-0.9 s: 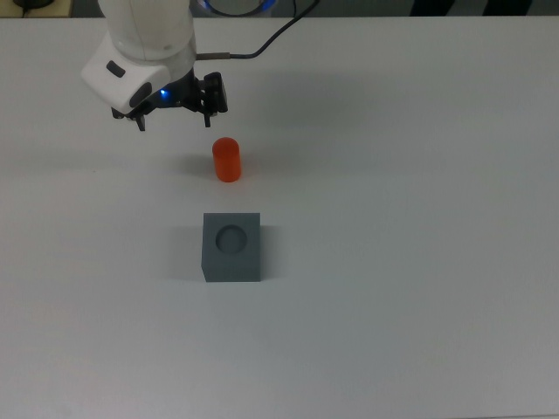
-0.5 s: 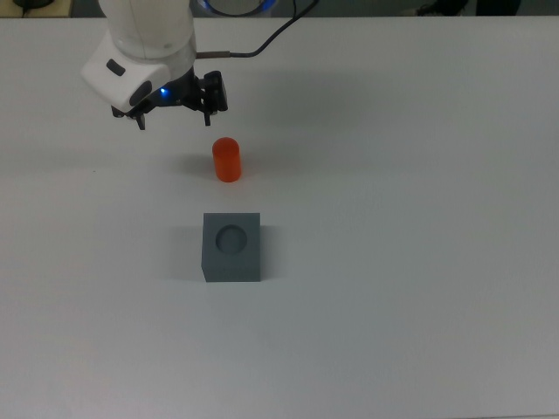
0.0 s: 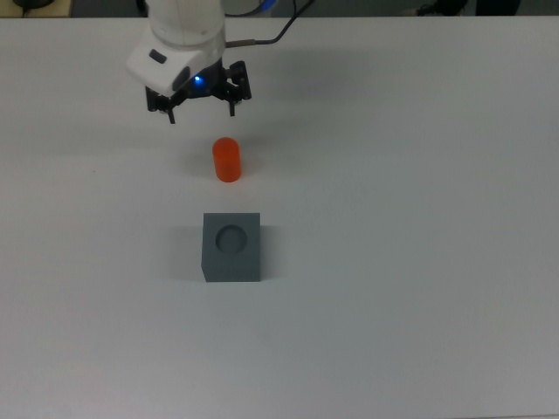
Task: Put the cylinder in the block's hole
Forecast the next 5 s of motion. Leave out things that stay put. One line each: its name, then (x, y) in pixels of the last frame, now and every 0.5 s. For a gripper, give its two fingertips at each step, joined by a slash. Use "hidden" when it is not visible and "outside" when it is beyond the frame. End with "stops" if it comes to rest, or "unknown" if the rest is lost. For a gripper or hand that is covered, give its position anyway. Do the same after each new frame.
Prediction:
orange cylinder: (227, 160) (227, 160) (227, 161) (226, 166) (226, 183) (225, 220) (226, 227) (232, 221) (232, 228) stops
gripper: (176, 119)/(231, 112) (198, 142)/(249, 133) (208, 161)/(247, 153) (215, 165)/(242, 160) (209, 174)/(242, 170) (209, 224)/(241, 221) (210, 225)/(241, 222) (204, 223)/(247, 219) (195, 203)/(254, 197) (183, 170)/(243, 164) (132, 110)/(194, 111)

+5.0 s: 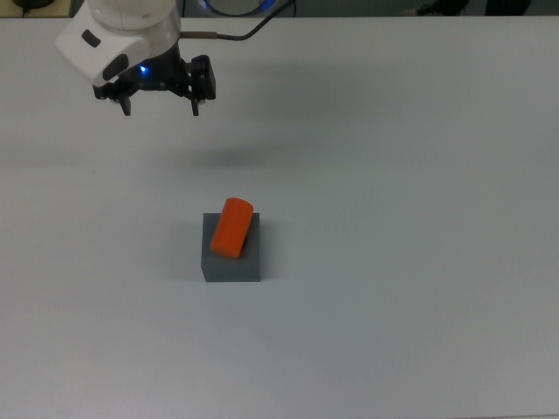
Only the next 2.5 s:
gripper: (132, 110)/(194, 111) (141, 121)/(201, 120) stops

